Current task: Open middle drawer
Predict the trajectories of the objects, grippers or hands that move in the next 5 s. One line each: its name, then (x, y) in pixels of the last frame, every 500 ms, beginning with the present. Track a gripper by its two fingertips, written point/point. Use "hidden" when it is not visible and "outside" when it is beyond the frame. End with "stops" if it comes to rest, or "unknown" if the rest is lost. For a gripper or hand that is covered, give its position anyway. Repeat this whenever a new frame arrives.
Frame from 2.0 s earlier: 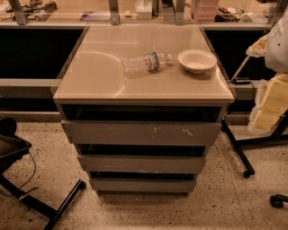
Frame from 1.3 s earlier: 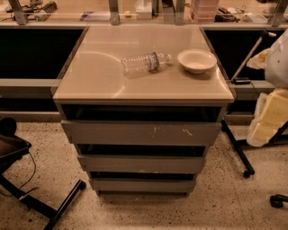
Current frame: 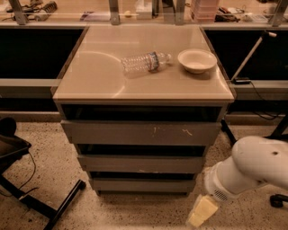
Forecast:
robot gripper: (206, 170)/(190, 224) (204, 171)/(190, 224) (191, 166)/(182, 220) (173, 158)/(170, 215) (167, 154)/(165, 212) (168, 149)/(164, 207) (172, 138)/(165, 195) (180, 140)/(171, 193) (189, 143)/(180, 193) (188, 145)/(179, 194) (186, 152)/(177, 199)

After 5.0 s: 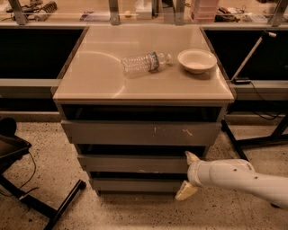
gray drawer: (142, 146) (142, 146) (142, 146) (142, 146) (142, 146) (142, 146) (142, 146) (142, 147) (142, 150) (142, 149) (142, 153)
robot gripper: (186, 152)/(177, 199) (180, 152)/(169, 195) (179, 145)/(162, 184) (179, 145)/(162, 181) (177, 144)/(159, 176) (174, 146)/(160, 171) (171, 147)/(161, 167) (169, 151)/(161, 169) (167, 158)/(162, 172) (173, 158)/(168, 170) (176, 163)/(171, 173)

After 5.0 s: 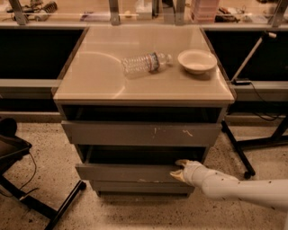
gray drawer: (142, 153) (142, 154) (141, 159) stops
robot gripper: (176, 163)/(171, 173) (179, 166)/(174, 175) (188, 179)/(186, 181) (192, 205)/(191, 208) (194, 214)/(192, 217) (198, 210)/(191, 221) (210, 198)/(189, 228) (201, 186)/(177, 228) (188, 177)/(170, 227) (178, 171)/(165, 221) (176, 170)/(165, 220)

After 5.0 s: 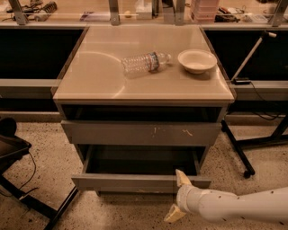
gray drawer: (141, 160) (141, 160) (141, 160) (141, 160) (141, 160) (141, 161) (141, 163) (141, 164) (141, 166) (141, 167) (141, 170)
robot gripper: (176, 170)/(165, 220) (169, 159)/(163, 206) (169, 155)/(164, 201) (172, 157)/(165, 202) (175, 160)/(166, 205) (172, 167)/(165, 197) (168, 176)/(166, 192) (167, 179)/(166, 194) (167, 181)/(166, 196) (168, 183)/(166, 199) (169, 187)/(166, 203)

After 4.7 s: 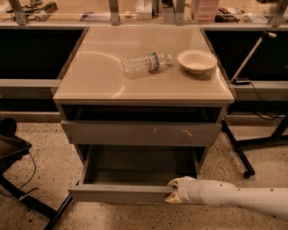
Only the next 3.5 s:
gray drawer: (141, 168) (141, 171) (140, 174) (140, 179) (140, 181) (140, 184) stops
robot gripper: (168, 184)/(166, 200) (169, 188)/(166, 205) (170, 192)/(167, 209) (171, 197)/(167, 216) (171, 202)/(167, 220) (172, 206)/(168, 225) stops

